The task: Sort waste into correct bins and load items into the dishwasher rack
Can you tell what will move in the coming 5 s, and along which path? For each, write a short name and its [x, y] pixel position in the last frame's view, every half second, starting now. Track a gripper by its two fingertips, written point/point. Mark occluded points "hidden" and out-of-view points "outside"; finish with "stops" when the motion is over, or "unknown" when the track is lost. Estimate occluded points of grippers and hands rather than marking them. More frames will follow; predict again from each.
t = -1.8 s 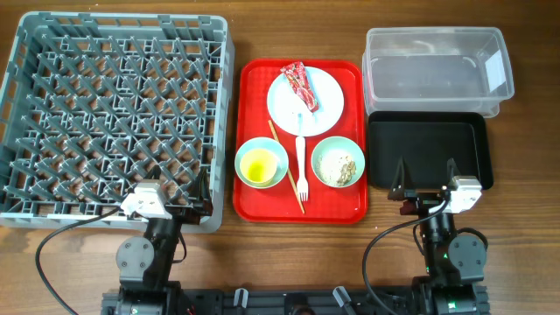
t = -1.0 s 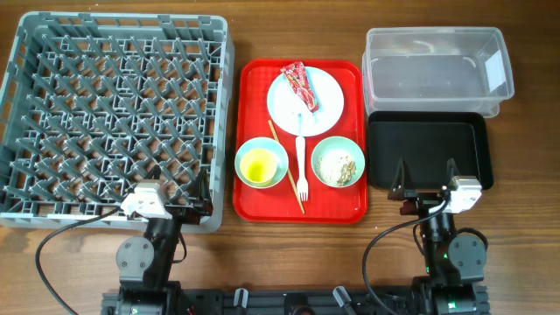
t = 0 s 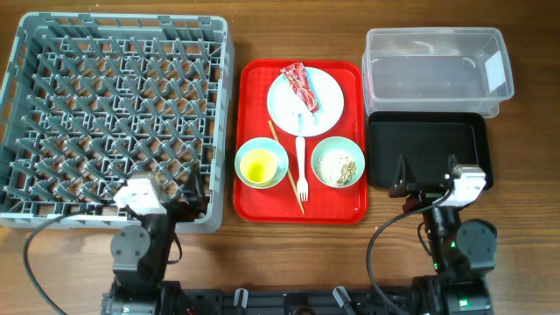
crumpled white napkin: [298, 114] [298, 114] [299, 114] [303, 115] hidden [408, 90] [409, 89] hidden hidden [409, 89] hidden
red wrapper: [299, 86] [299, 86] [299, 86] [300, 87] [303, 89] [304, 90] [303, 99] [316, 68] [327, 44] hidden hidden
robot's left gripper: [151, 169]/[195, 166] [152, 155]/[198, 147] [155, 161]/[200, 153] stops
robot's right gripper: [402, 155]/[448, 156] [368, 112]/[411, 104] [305, 81]/[347, 63] [280, 110]/[311, 98] [303, 114]/[303, 113] [378, 34]/[419, 50] [286, 99]/[319, 95] [302, 112]/[318, 112] [378, 64]/[379, 64] [375, 88]/[413, 102] [303, 154]/[334, 159]

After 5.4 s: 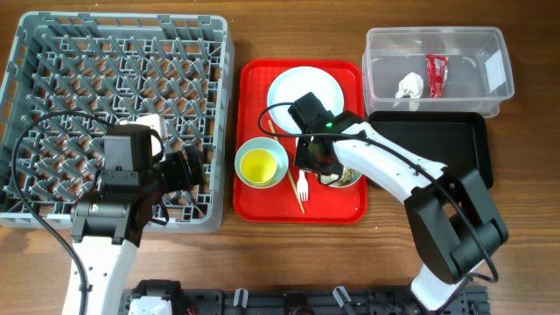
pale green bowl: [338, 162] [371, 125] [394, 136] [405, 132] [400, 128] [376, 107] [333, 92] [308, 108] stops
rice and food scraps: [338, 167] [373, 132] [407, 157] [399, 156] stops
yellow cup: [258, 165] [258, 165] [258, 165] [258, 165] [258, 165] [258, 165] [258, 165] [260, 165] [266, 159] [275, 138] [285, 117]
robot's left gripper: [155, 165]/[200, 156] [155, 165]/[200, 156] [155, 165]/[200, 156] [155, 165]/[200, 156] [155, 165]/[200, 156] [155, 165]/[200, 156] [155, 164]/[200, 155] [155, 164]/[200, 155] [155, 163]/[200, 155] [243, 95]/[261, 112] [275, 92]/[276, 125]
robot's right gripper: [310, 164]/[316, 165] [344, 115]/[345, 116] [392, 121]/[392, 121] [420, 109]/[420, 110] [417, 109]/[417, 109] [376, 104]/[376, 104] [299, 105]/[299, 105] [277, 130]/[296, 126] [279, 162]/[279, 162] [318, 91]/[318, 91] [308, 103]/[308, 103]

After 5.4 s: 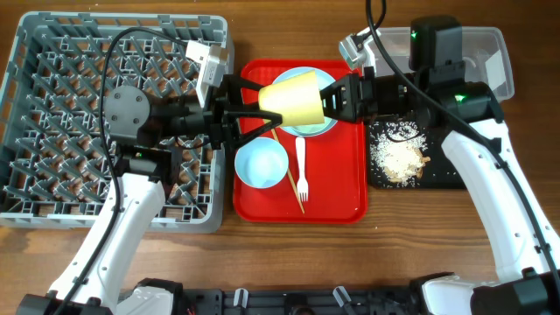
yellow cup: [292, 101] [270, 102] [232, 107] [140, 149] [139, 159] [139, 158] [139, 158] hidden hidden [139, 158] [139, 158]
light blue bowl: [262, 163] [262, 163] [262, 163] [262, 163] [262, 163] [263, 164] [257, 153] [217, 97] [187, 104] [164, 108] [164, 108]
robot's left gripper: [279, 97]/[280, 119] [278, 99]/[279, 112] [216, 119]/[225, 117] [125, 165]/[144, 154] [116, 162]/[157, 139] [244, 131]/[284, 134] [291, 177]/[291, 177] [216, 76]/[216, 76] [188, 77]/[188, 77] [143, 132]/[159, 105] [285, 72]/[320, 94]
robot's right gripper: [305, 106]/[305, 106] [305, 104]/[305, 104] [326, 93]/[329, 96] [378, 124]/[383, 126] [367, 122]/[397, 131] [426, 124]/[458, 144] stops

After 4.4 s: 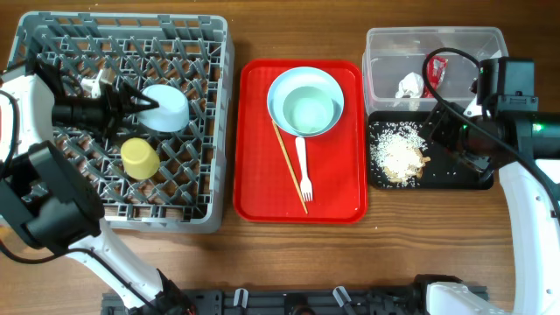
pale green bowl: [308, 109] [308, 109] [308, 109] [264, 89] [204, 61] [169, 66] hidden [169, 66] [169, 66] [169, 66] hidden
white plastic fork: [304, 169] [304, 169] [304, 169] [304, 171] [304, 173] [304, 173] [304, 173] [304, 173] [310, 173] [305, 179] [209, 118]
wooden chopstick: [290, 167] [290, 167] [290, 167] [290, 167] [290, 167] [290, 167] [290, 167] [290, 167] [290, 167] [262, 171] [262, 171]
robot's left gripper: [147, 128]/[159, 106] [241, 73]/[277, 85] [309, 116]/[324, 128] [302, 88]/[302, 88] [191, 44]/[191, 44] [103, 76]/[104, 56] [193, 100]/[233, 89] [304, 169]/[333, 171] [307, 172]/[313, 173] [306, 177]/[307, 177] [195, 94]/[195, 94]
robot's right gripper: [425, 127]/[457, 146] [424, 125]/[458, 146] [423, 125]/[459, 147] [423, 126]/[459, 148] [423, 127]/[459, 149] [423, 130]/[459, 151] [376, 106]/[418, 115] [432, 126]/[474, 152] stops

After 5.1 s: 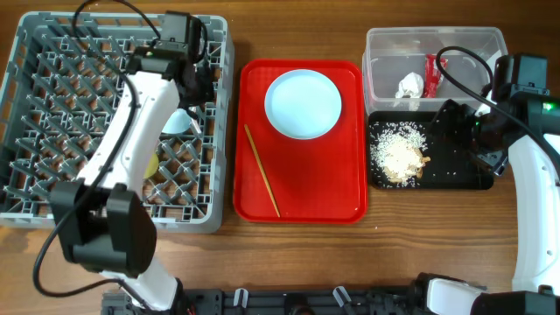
white plastic fork: [190, 106] [202, 108] stops
wooden chopstick: [262, 171] [261, 170] [259, 169] [261, 163] [227, 167] [199, 170] stops
light blue plate: [303, 104] [303, 104] [303, 104] [303, 104] [303, 104] [303, 104] [303, 104] [280, 101] [256, 78] [221, 57] [216, 48]
robot's left gripper: [193, 95]/[193, 95] [202, 111]/[234, 110] [248, 182]/[274, 177] [260, 174]/[260, 174] [199, 163]/[200, 162] [200, 139]/[230, 136] [300, 130]/[325, 146] [308, 148]/[308, 149] [231, 36]/[231, 36] [194, 59]/[218, 48] [149, 129]/[192, 112]
robot's right gripper: [432, 130]/[474, 156] [432, 130]/[474, 156] [432, 131]/[474, 157] [431, 133]/[473, 158] [431, 133]/[473, 159] [431, 133]/[473, 158] [431, 133]/[473, 158] [431, 133]/[473, 158] [431, 133]/[473, 159] [431, 133]/[473, 159] [397, 105]/[440, 115]

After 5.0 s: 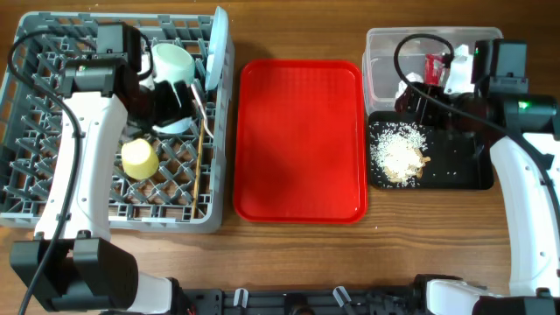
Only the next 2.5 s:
robot's left gripper: [149, 129]/[192, 112] [139, 185]/[185, 172] [138, 196]/[184, 183] [138, 197]/[184, 184] [138, 197]/[184, 184] [143, 163]/[186, 159]
robot's right gripper: [397, 105]/[440, 115] [427, 150]/[479, 157] [427, 145]/[479, 152] [398, 159]/[446, 154] [395, 162]/[442, 158] [395, 162]/[442, 158]

